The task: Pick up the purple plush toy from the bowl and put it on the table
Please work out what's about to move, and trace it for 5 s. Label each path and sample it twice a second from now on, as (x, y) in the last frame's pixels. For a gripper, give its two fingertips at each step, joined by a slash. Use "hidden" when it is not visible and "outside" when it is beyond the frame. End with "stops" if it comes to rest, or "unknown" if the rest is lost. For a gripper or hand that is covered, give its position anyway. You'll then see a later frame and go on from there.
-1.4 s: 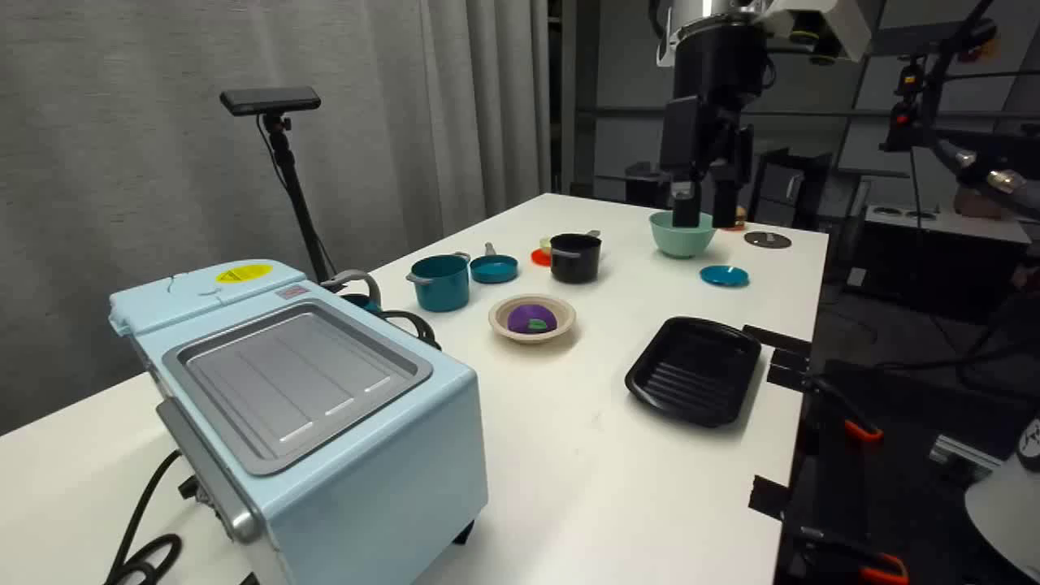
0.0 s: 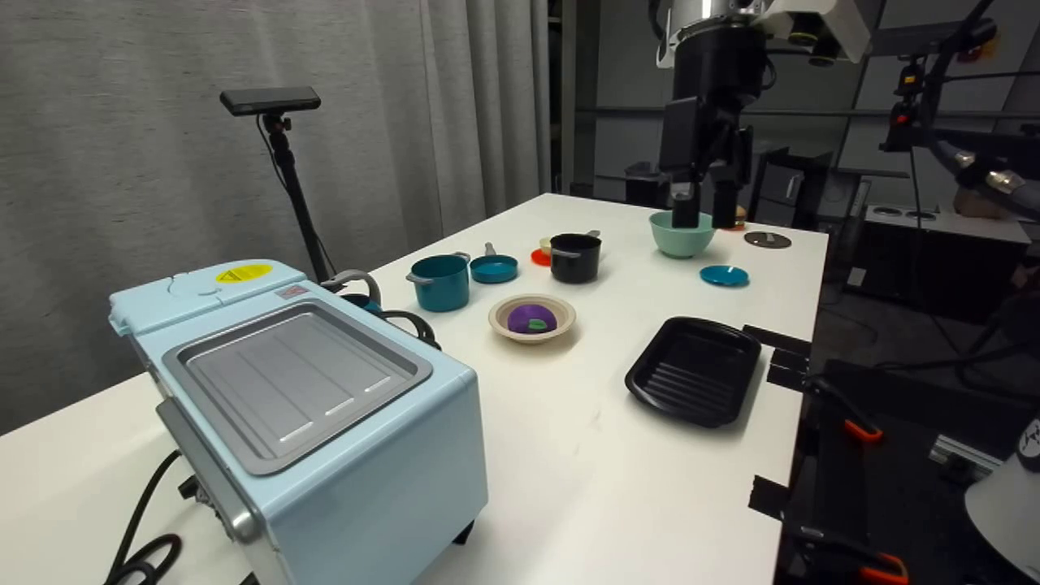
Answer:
purple plush toy: (531, 320) (531, 320) (531, 320) (531, 320) (531, 320) (531, 320) (531, 320) (531, 321) (526, 321) (534, 322) (552, 344)
gripper: (722, 226)/(687, 227) (670, 209)/(631, 211) (604, 218)/(563, 227) (577, 231)/(541, 245) (569, 232)/(532, 246) (552, 245)/(514, 257) (549, 276)/(512, 290) (542, 309)/(515, 321) (529, 317)/(520, 321) (527, 300)/(522, 303) (556, 350)/(551, 355)

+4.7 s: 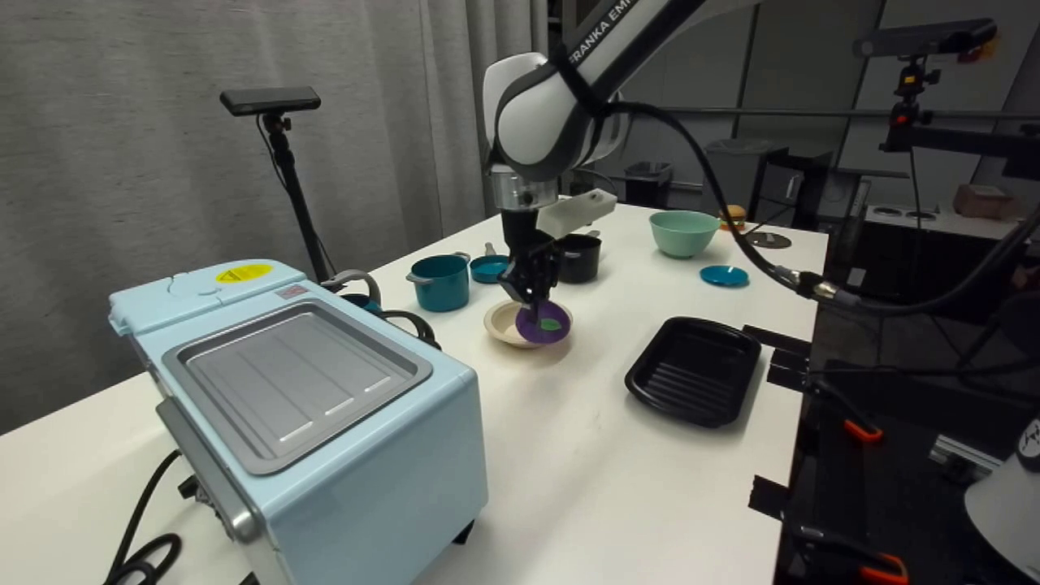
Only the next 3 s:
purple plush toy: (543, 323) (560, 362) (575, 387) (582, 392) stops
gripper: (541, 314)/(536, 318) (566, 374)/(562, 379) (567, 377)/(562, 385) (594, 380)/(579, 413) (616, 376)/(603, 420) (629, 355)/(617, 400) (630, 355)/(619, 401)

